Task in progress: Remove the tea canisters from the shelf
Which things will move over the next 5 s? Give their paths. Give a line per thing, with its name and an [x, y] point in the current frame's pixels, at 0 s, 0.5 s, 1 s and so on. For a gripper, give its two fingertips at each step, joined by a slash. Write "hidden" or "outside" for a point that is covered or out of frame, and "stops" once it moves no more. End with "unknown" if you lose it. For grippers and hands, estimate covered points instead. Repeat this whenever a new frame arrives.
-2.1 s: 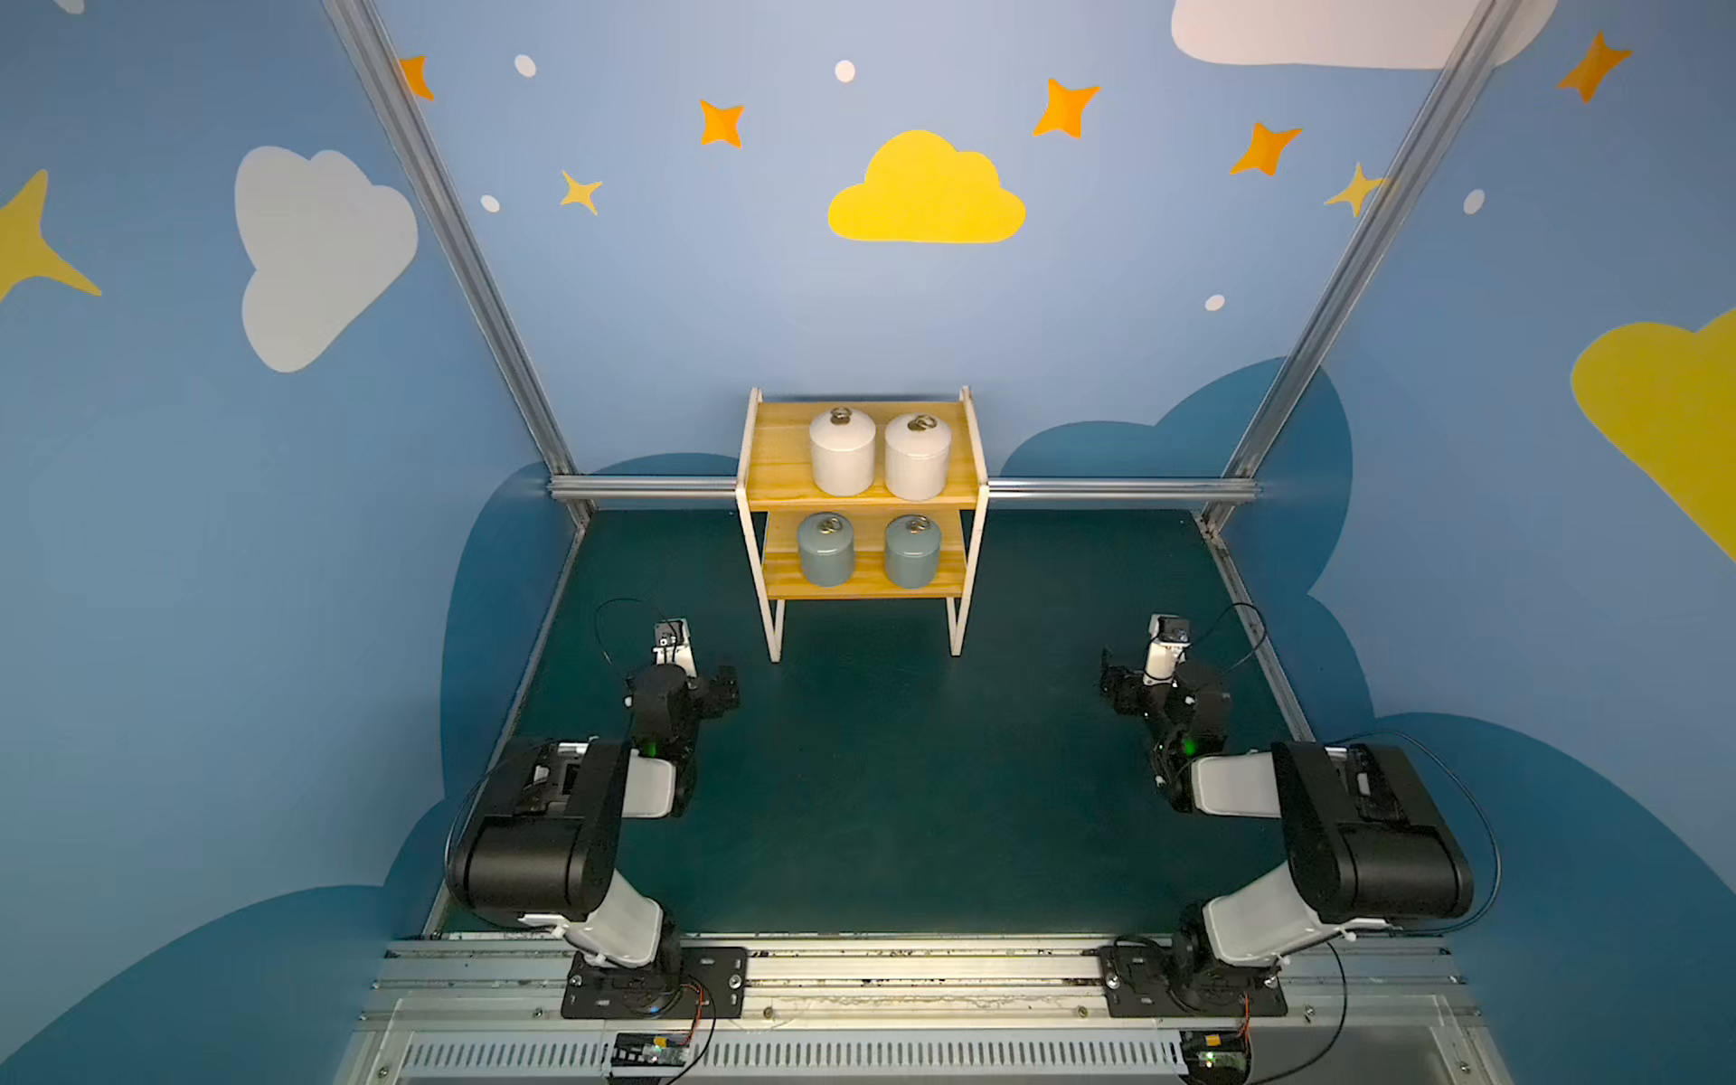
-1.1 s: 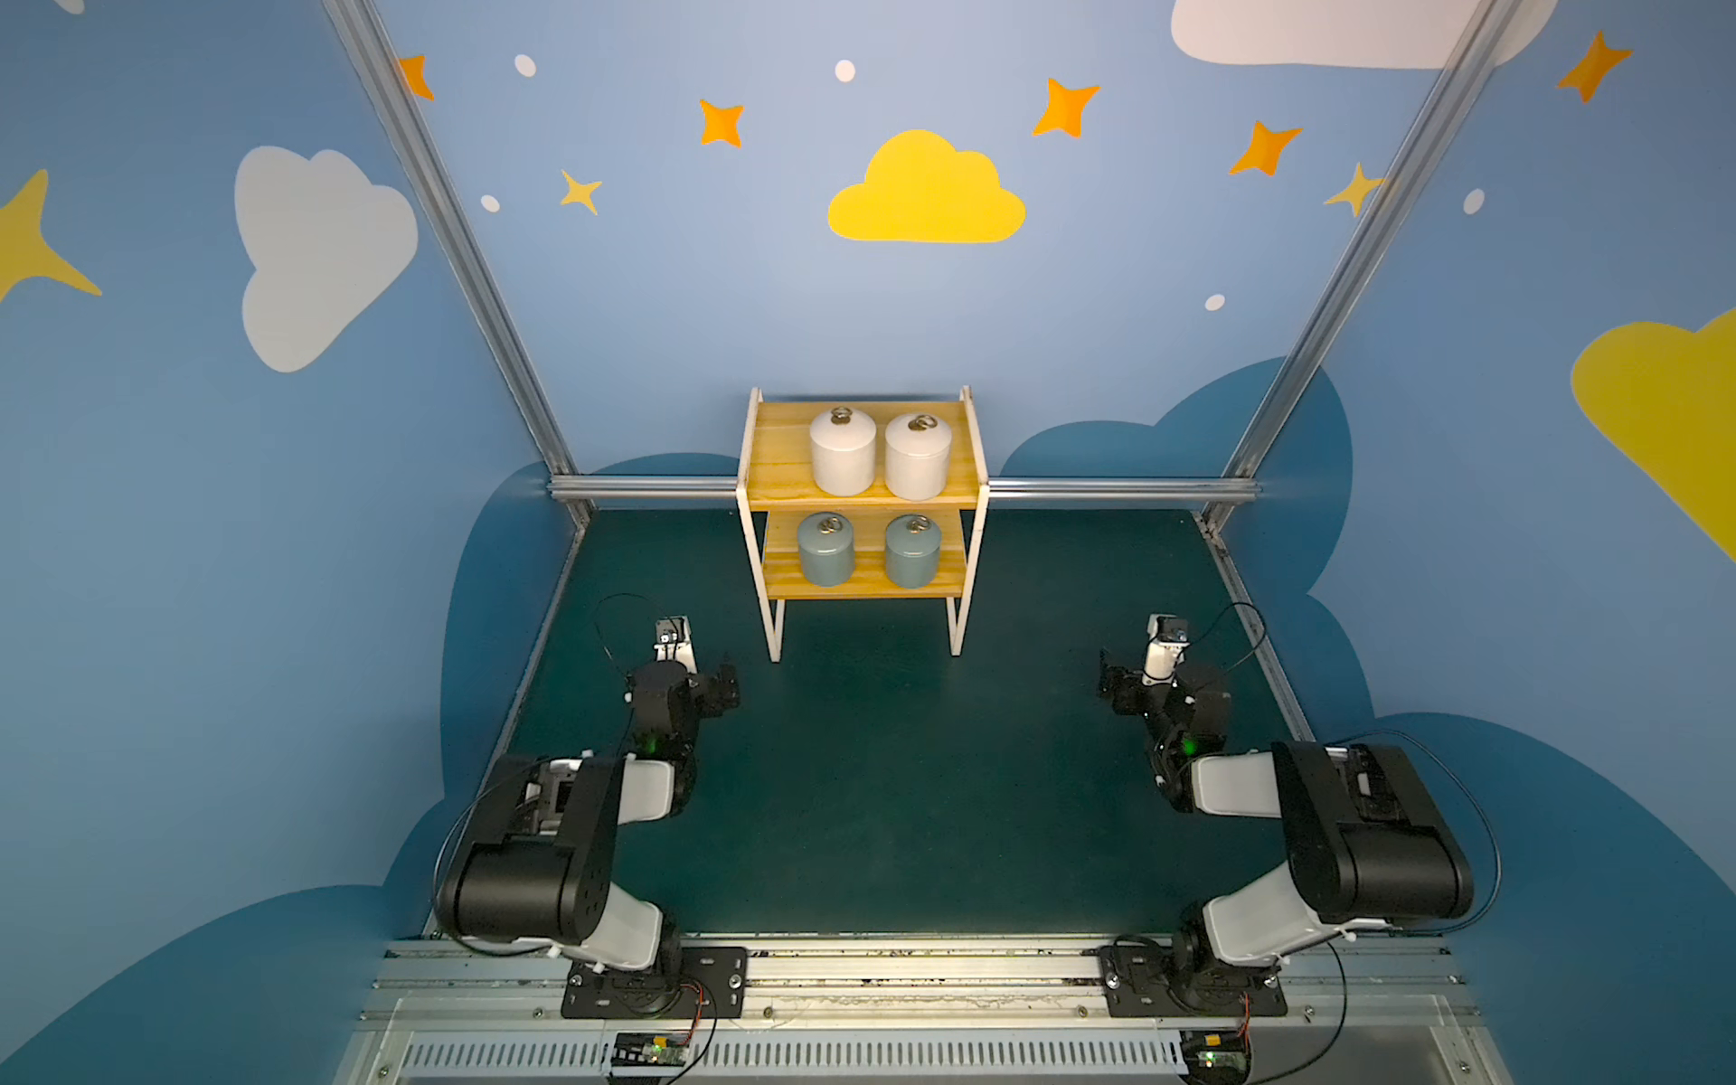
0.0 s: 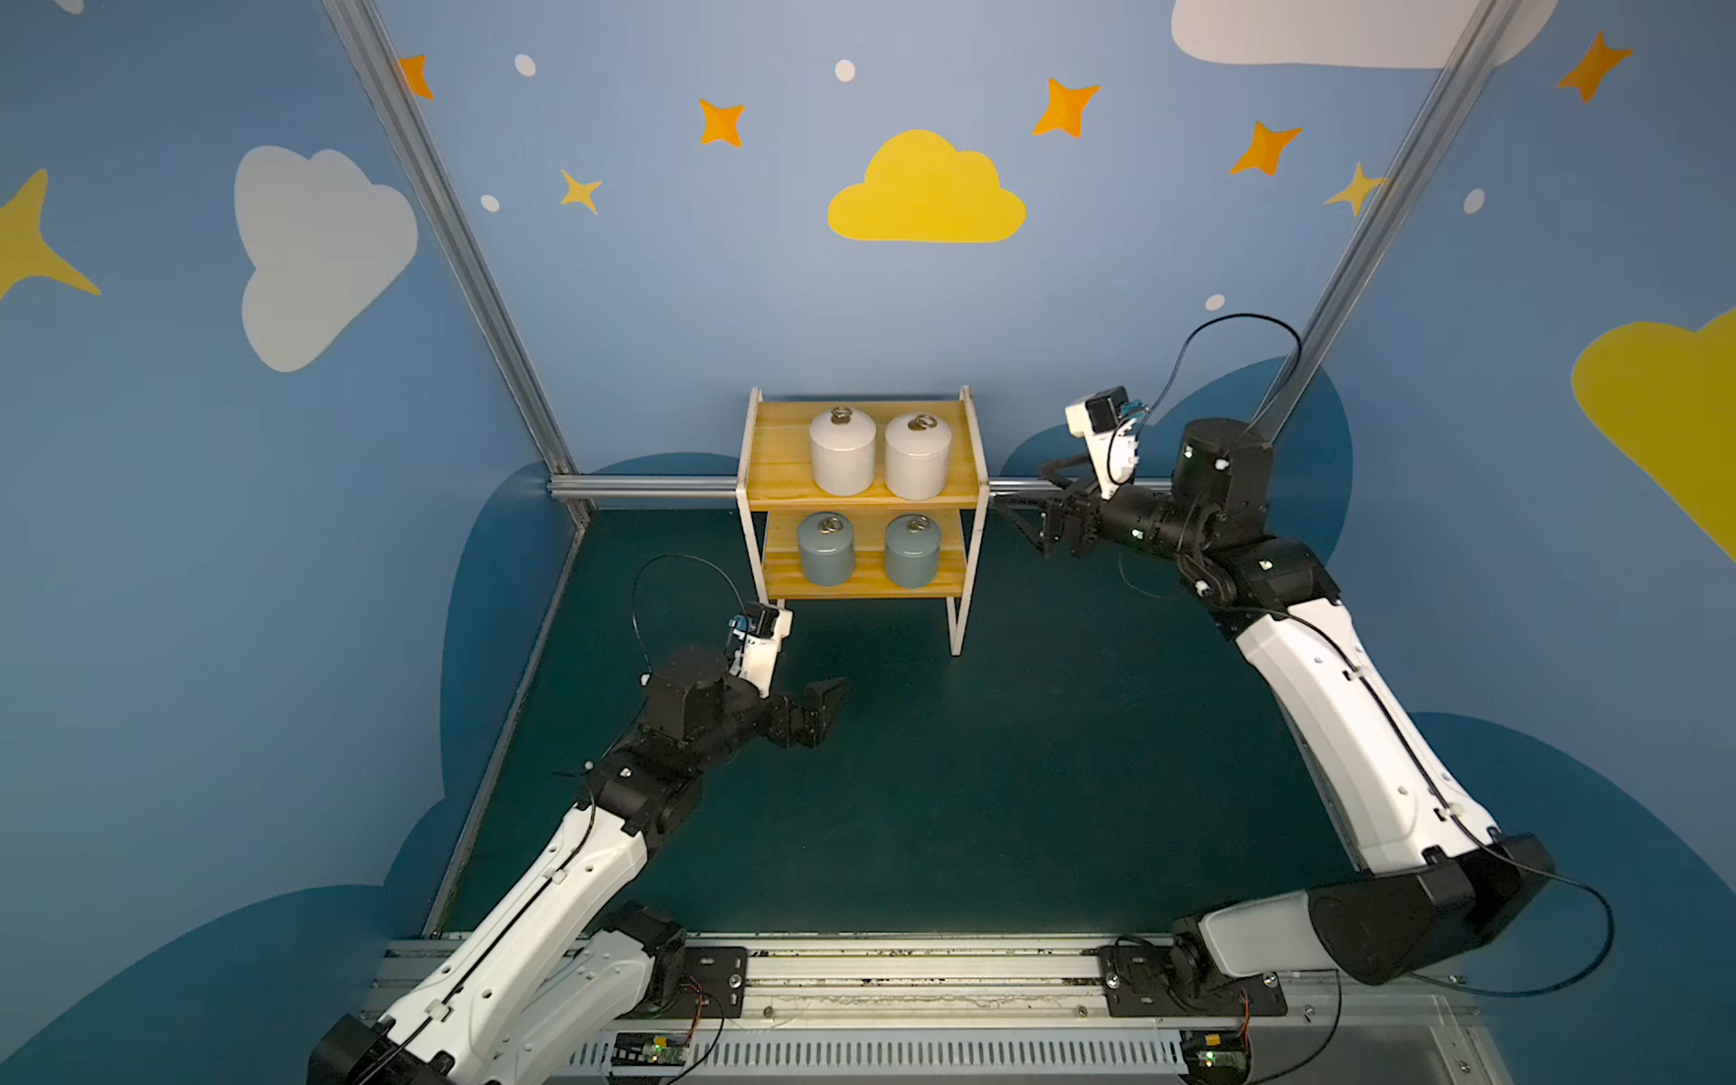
white tea canister: [917, 456] [917, 456] [917, 456] [917, 456] [917, 456] [917, 455] [917, 453] [921, 457] [933, 479] [950, 535] [962, 653]
right gripper: [987, 505]/[1039, 472] [938, 475]/[982, 439] [911, 464]/[955, 429] [898, 462]/[944, 425] [890, 464]/[936, 429] [887, 463]/[936, 429] [890, 456]/[936, 429] [892, 461]/[940, 434] [903, 486]/[952, 457] [920, 544]/[969, 514] [933, 665]/[981, 635]

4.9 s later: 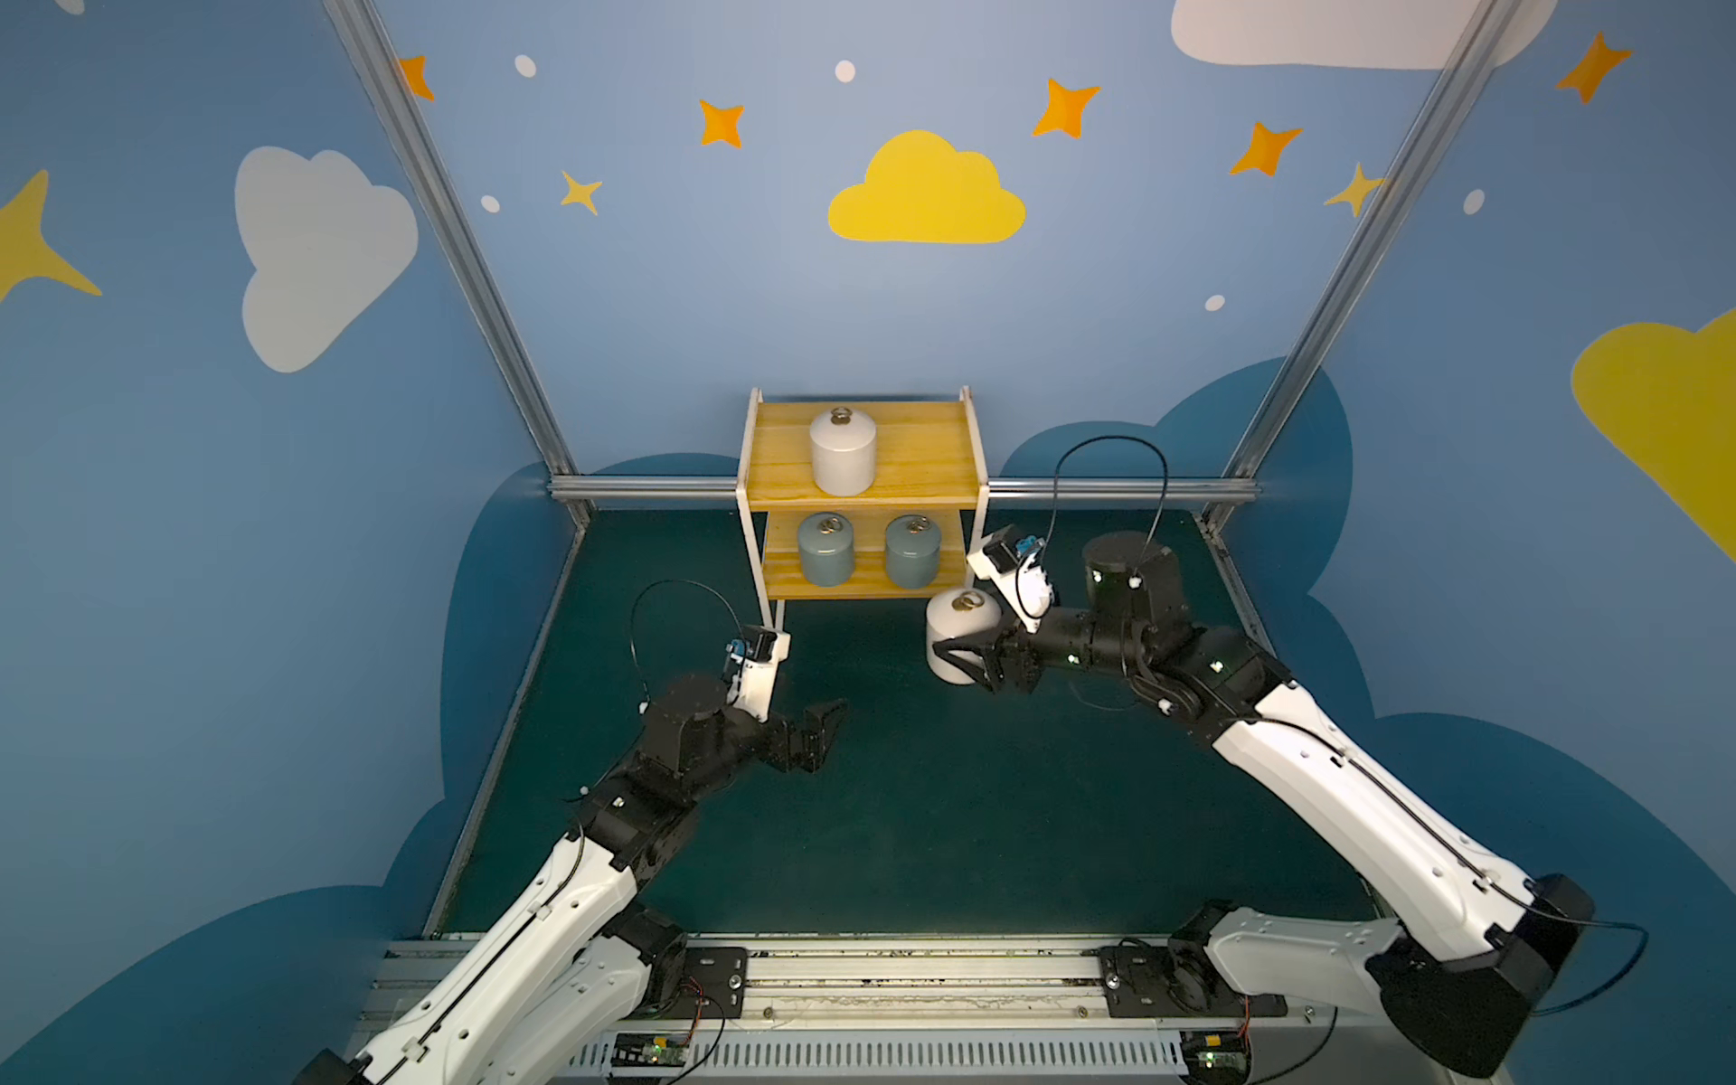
white tea canister: [963, 635] [958, 724] [962, 784] [993, 797] [1034, 789] [1037, 799] [1040, 802] [1042, 806] stops
right gripper: [933, 646]/[982, 616] [930, 743]/[979, 711] [938, 805]/[984, 770] [969, 818]/[1015, 781] [1007, 811]/[1059, 776] [1010, 819]/[1064, 788] [1012, 820]/[1068, 791] [1012, 822]/[1071, 795] [1017, 825]/[1074, 800] [1015, 822]/[1077, 800] [1001, 795]/[1066, 776]

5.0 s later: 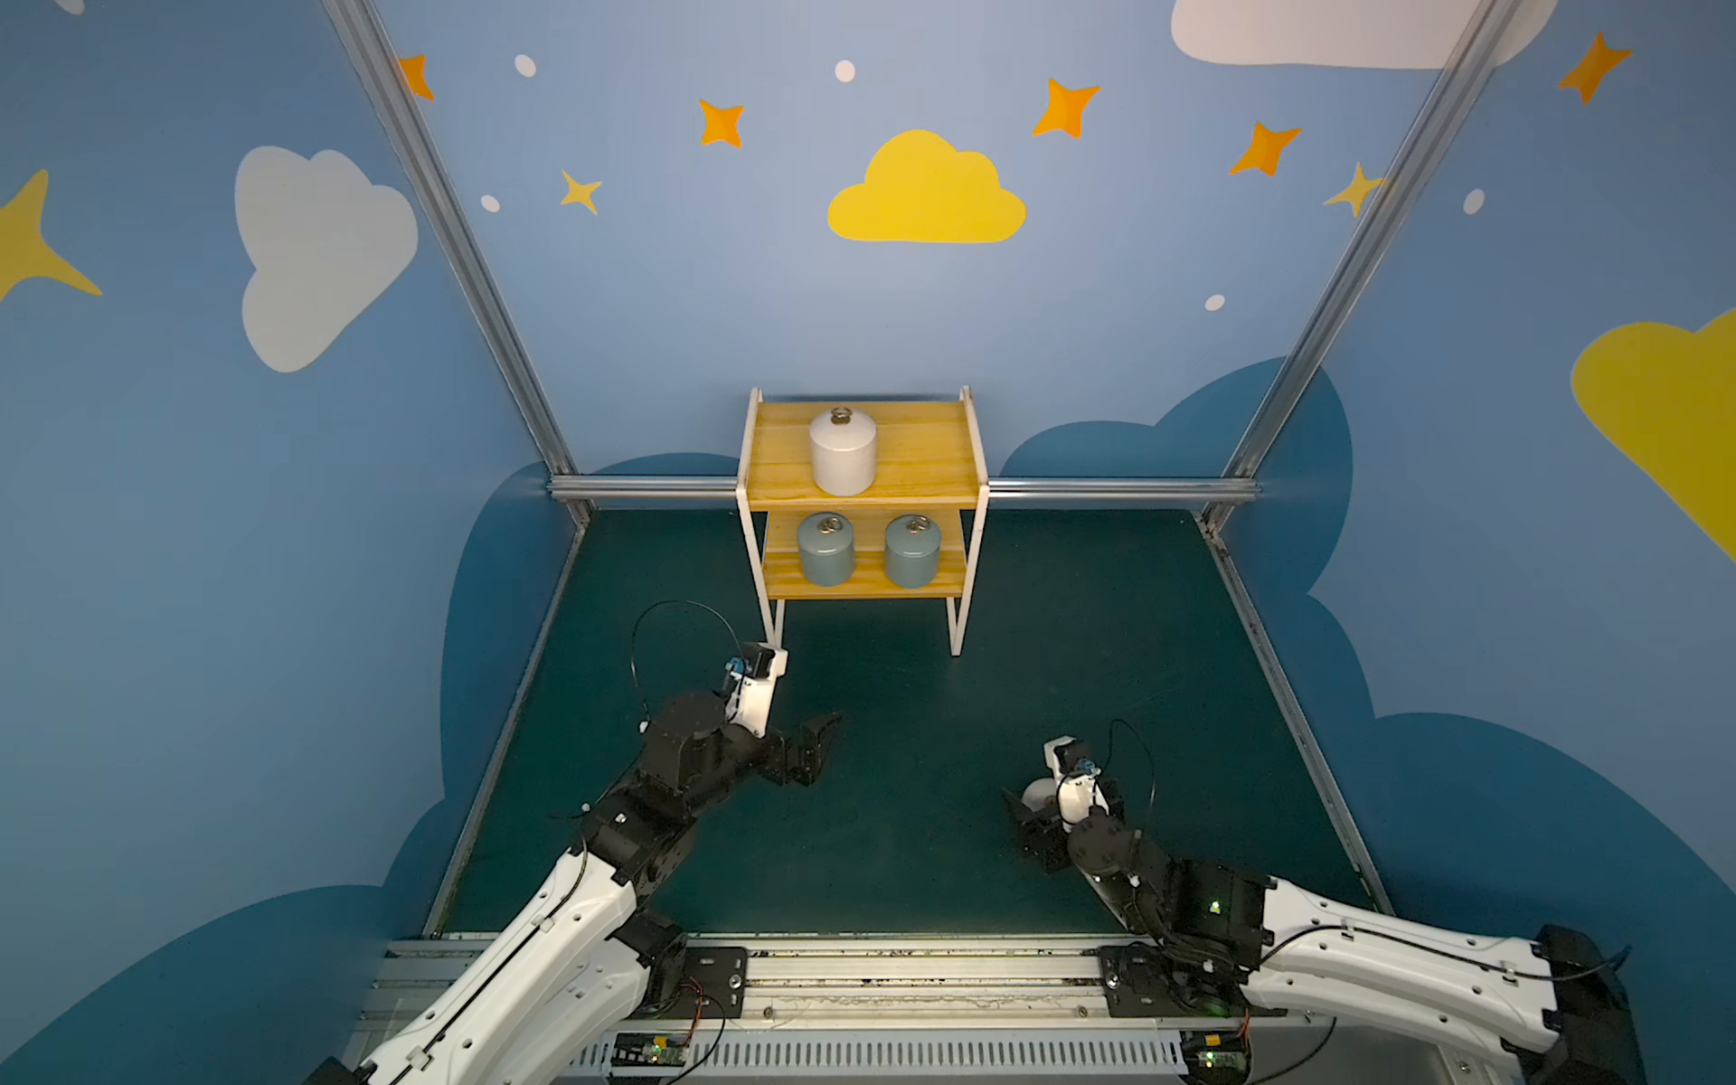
white tea canister: [841, 450] [841, 450] [841, 450] [841, 450] [841, 450] [841, 450] [843, 450] [841, 450] [854, 472] [906, 586] [920, 732]
left gripper: [841, 716]/[795, 722] [844, 697]/[795, 700] [847, 606]/[797, 608] [851, 515]/[799, 515] [864, 466]/[810, 464] [876, 455]/[815, 445] [883, 444]/[821, 433] [882, 442]/[822, 431] [895, 467]/[836, 453] [947, 589]/[890, 567] [955, 741]/[901, 716]
right gripper: [1001, 795]/[1066, 776] [1015, 759]/[1074, 743] [1031, 713]/[1089, 701] [1048, 666]/[1103, 659] [1050, 651]/[1107, 646] [1054, 649]/[1109, 646] [1057, 646]/[1112, 643] [1063, 643]/[1118, 643] [1061, 648]/[1115, 646] [1066, 646]/[1120, 643] [1074, 643]/[1128, 643]

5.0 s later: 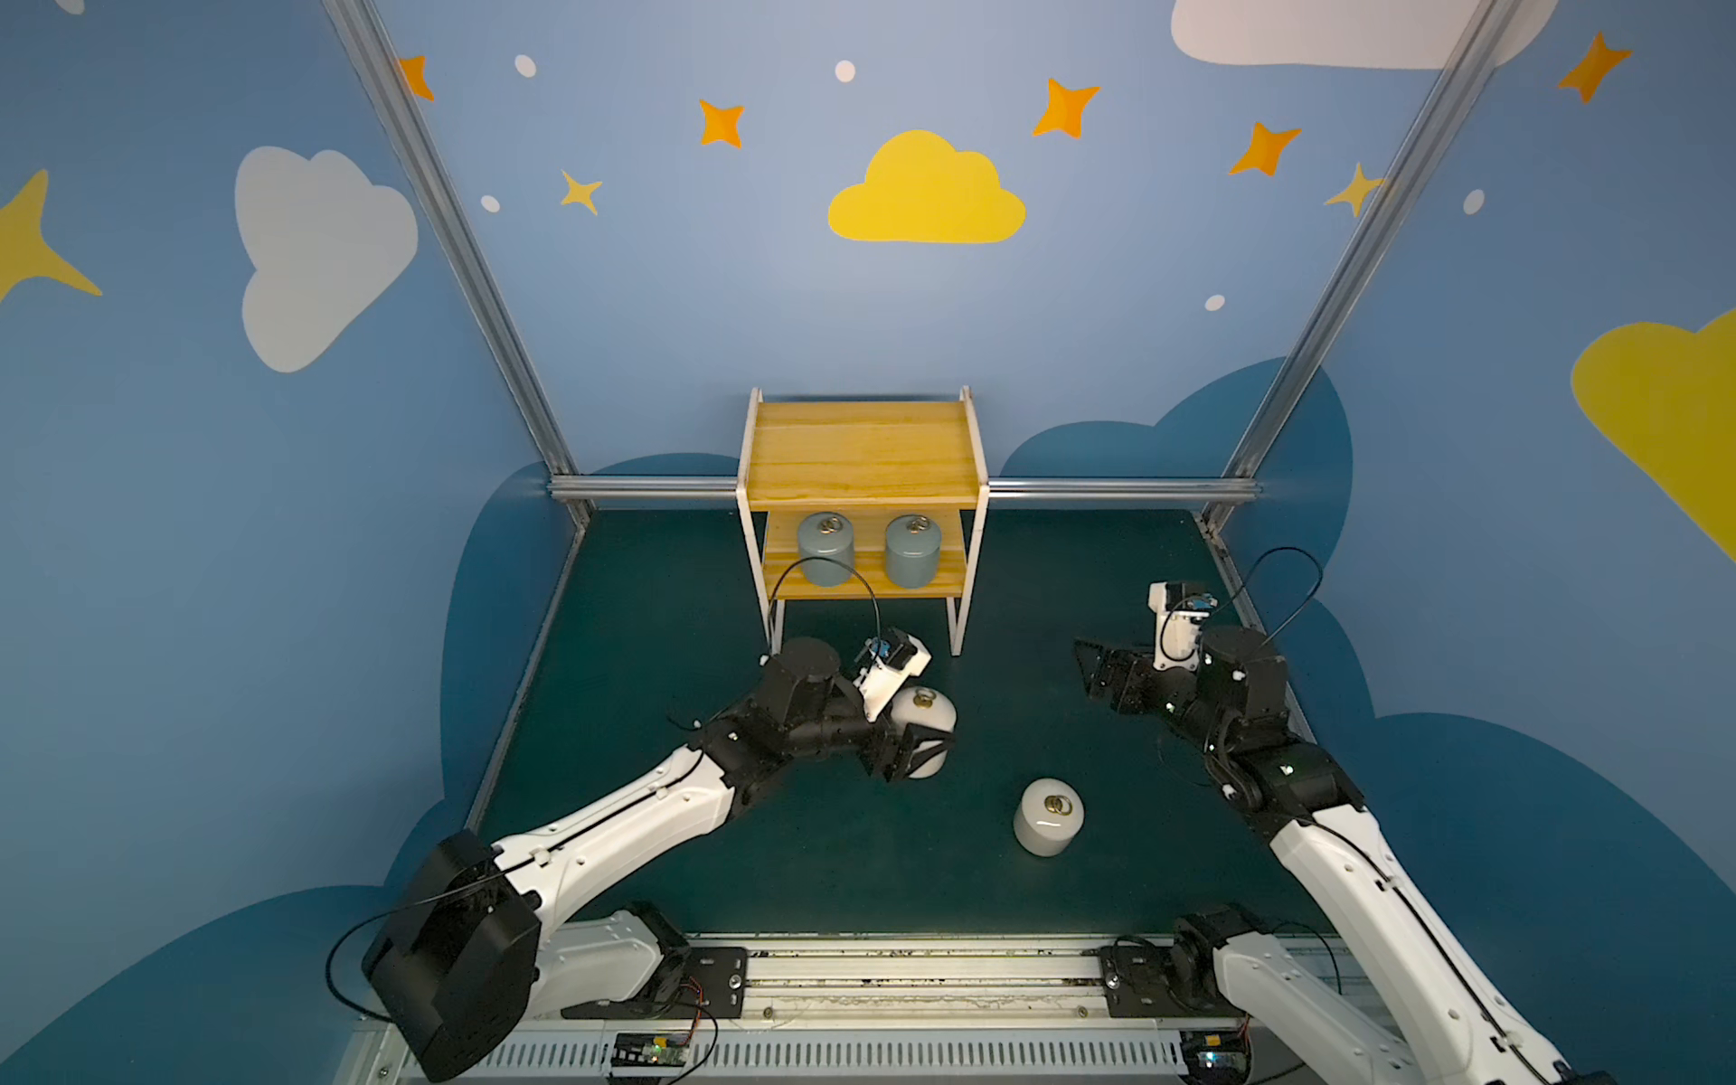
white tea canister: [920, 732] [958, 803] [966, 811] stops
left gripper: [955, 741]/[901, 716] [985, 819]/[936, 787] [990, 831]/[944, 795] [993, 839]/[949, 801] [992, 841]/[949, 804] [987, 844]/[944, 808] [987, 844]/[944, 808] [992, 841]/[949, 803] [998, 840]/[948, 802] [968, 815]/[914, 785] [885, 758]/[833, 747]
right gripper: [1074, 643]/[1128, 643] [1077, 651]/[1131, 651] [1079, 656]/[1133, 656] [1080, 660]/[1134, 660] [1079, 662]/[1133, 662] [1077, 665]/[1131, 665] [1077, 667]/[1131, 665] [1079, 667]/[1131, 665] [1071, 671]/[1126, 667] [1029, 670]/[1082, 663] [945, 656]/[995, 645]

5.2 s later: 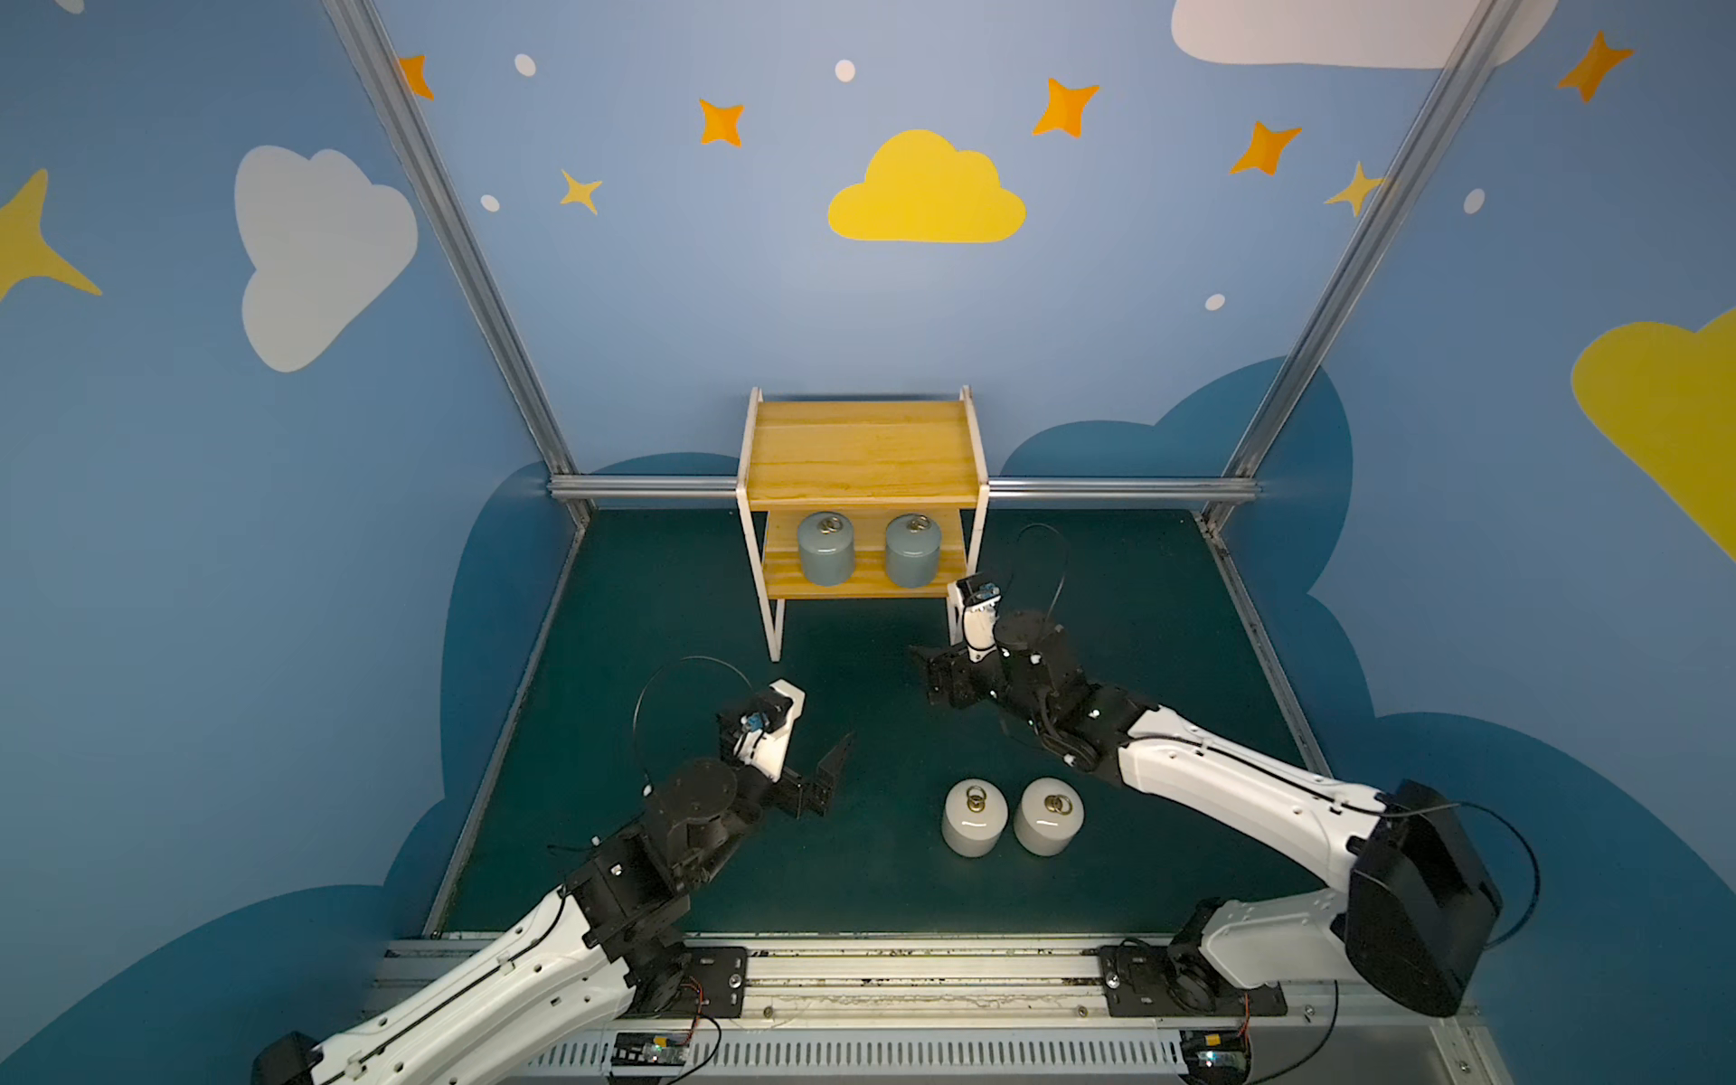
blue-grey tea canister: [911, 551] [911, 551] [911, 551] [911, 551] [909, 549] [907, 548] [906, 548] [908, 546] [906, 548] [900, 557] [887, 587]
right gripper: [911, 651]/[960, 637] [882, 612]/[935, 603] [876, 594]/[932, 587] [876, 583]/[935, 578] [876, 575]/[936, 569] [872, 566]/[934, 561] [869, 558]/[933, 554] [873, 550]/[936, 547] [874, 551]/[936, 548] [868, 560]/[929, 556] [857, 593]/[917, 586]

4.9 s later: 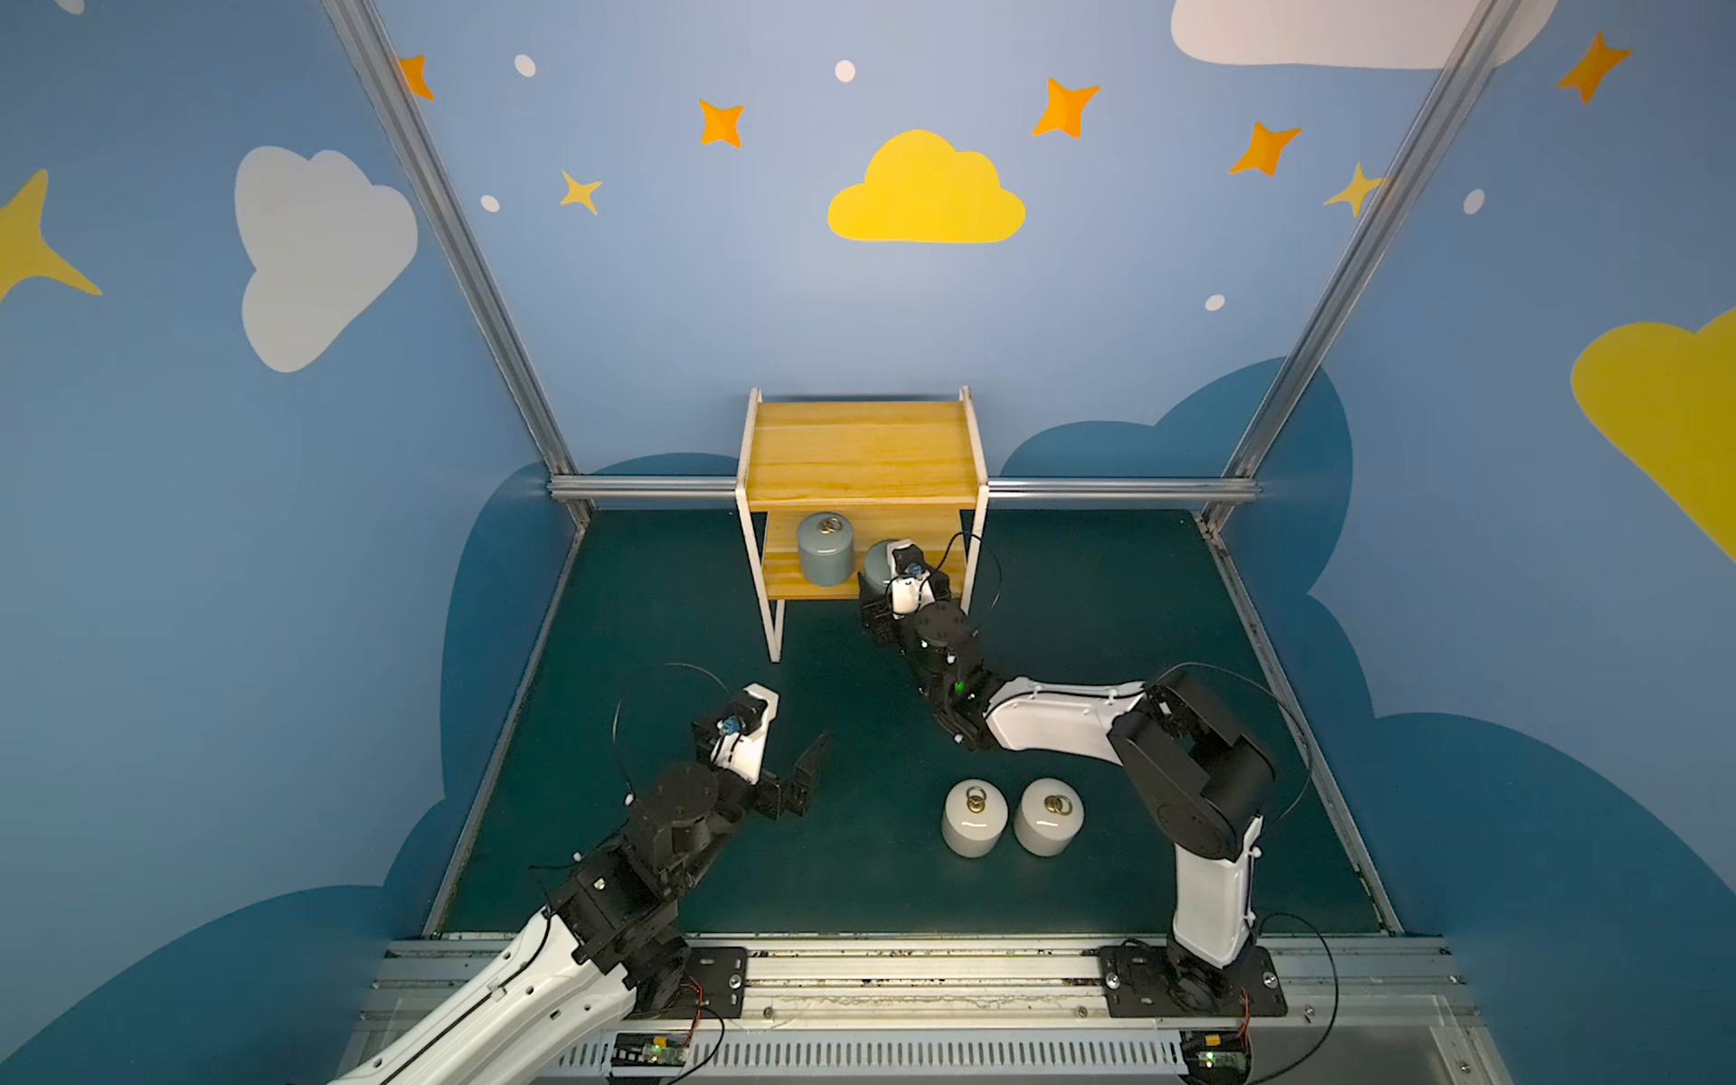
blue-grey tea canister: [890, 575] [879, 621] [865, 673] [860, 716] [868, 765] [873, 793] stops
left gripper: [830, 732]/[776, 735] [825, 727]/[773, 732] [819, 724]/[768, 730] [787, 697]/[735, 708] stops
right gripper: [860, 578]/[920, 572] [849, 635]/[909, 624] [836, 692]/[898, 673] [830, 741]/[895, 719] [838, 789]/[901, 768] [843, 812]/[906, 793] stops

